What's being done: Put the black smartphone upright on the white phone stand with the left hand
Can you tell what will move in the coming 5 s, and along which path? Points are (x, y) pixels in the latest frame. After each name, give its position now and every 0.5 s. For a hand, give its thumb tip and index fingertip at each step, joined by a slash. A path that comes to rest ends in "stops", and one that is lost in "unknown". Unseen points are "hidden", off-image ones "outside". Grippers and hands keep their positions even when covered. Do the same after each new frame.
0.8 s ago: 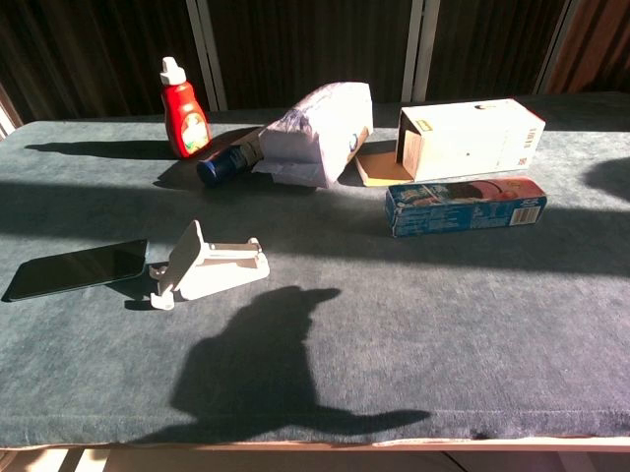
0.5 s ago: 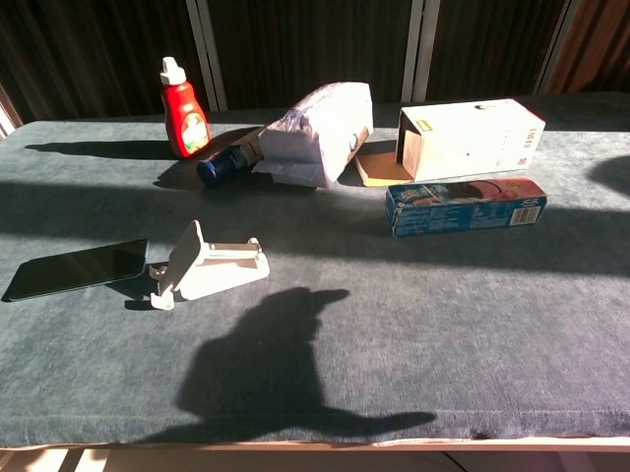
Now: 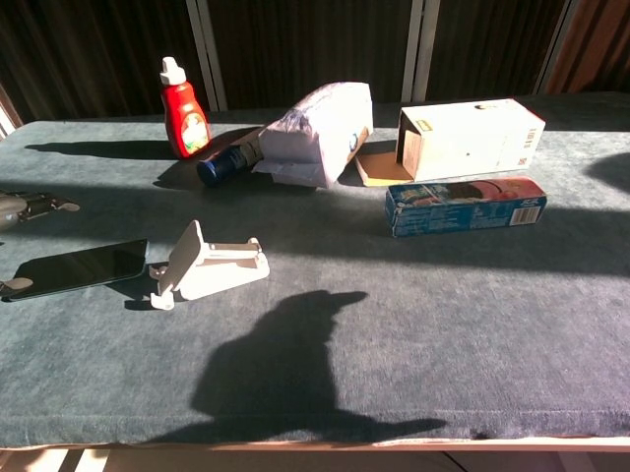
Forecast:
black smartphone: (78, 269) (78, 269) (73, 269) (66, 268) (63, 260) (69, 228) (57, 186) (125, 199) (162, 196) (183, 206) (186, 214)
left robot hand: (30, 282)/(79, 207) (80, 289)/(121, 223) (83, 288)/(117, 232) (83, 287)/(111, 236) (84, 277)/(107, 226) (86, 238)/(106, 194) (58, 189)/(78, 163) (129, 207)/(136, 159) (171, 204)/(175, 152) (191, 211)/(195, 160) (195, 221)/(201, 167)

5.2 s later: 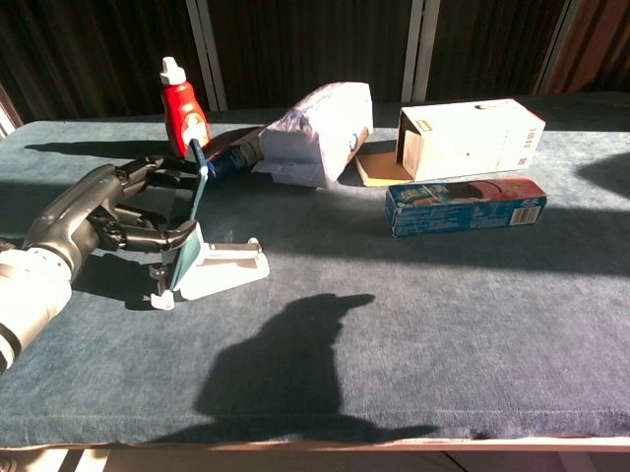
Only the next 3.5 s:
black smartphone: (186, 216) (181, 226) (181, 229) (186, 238) (188, 242) stops
left robot hand: (195, 224)/(203, 170) (193, 234)/(199, 181) (192, 236)/(199, 184) (196, 250)/(211, 201) (198, 253)/(208, 202) (199, 252)/(185, 181) (200, 251)/(188, 177) outside

